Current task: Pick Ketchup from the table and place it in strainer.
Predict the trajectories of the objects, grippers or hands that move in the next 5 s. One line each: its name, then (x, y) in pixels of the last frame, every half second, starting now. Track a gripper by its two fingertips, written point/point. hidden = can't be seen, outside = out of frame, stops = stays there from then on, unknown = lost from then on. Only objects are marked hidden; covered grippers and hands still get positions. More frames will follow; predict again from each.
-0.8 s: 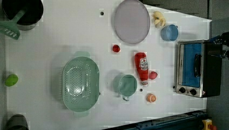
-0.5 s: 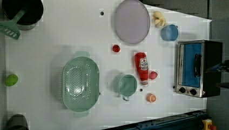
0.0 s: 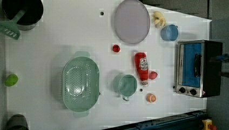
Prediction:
red ketchup bottle: (142, 68) (142, 68) (142, 68) (142, 68) (142, 67) (143, 65) (152, 64) (154, 66) (152, 69) (122, 79) (97, 84)
black two-finger gripper: (210, 60)/(219, 74) (183, 64)/(195, 72) (157, 68)/(171, 70) (145, 68)/(160, 69) (137, 72)/(150, 72) (137, 71)/(148, 71) (145, 70)/(157, 70) (146, 72)/(159, 74) (143, 76)/(156, 79) (113, 85)/(127, 88) (88, 89)/(102, 91)

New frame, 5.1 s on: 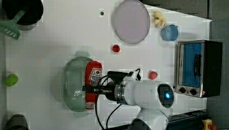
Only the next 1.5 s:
red ketchup bottle: (93, 84) (82, 83) (80, 83) (81, 83)
black two-finger gripper: (83, 88)/(97, 90) (83, 86)/(99, 88) (104, 76)/(122, 81) (149, 63)/(165, 74)

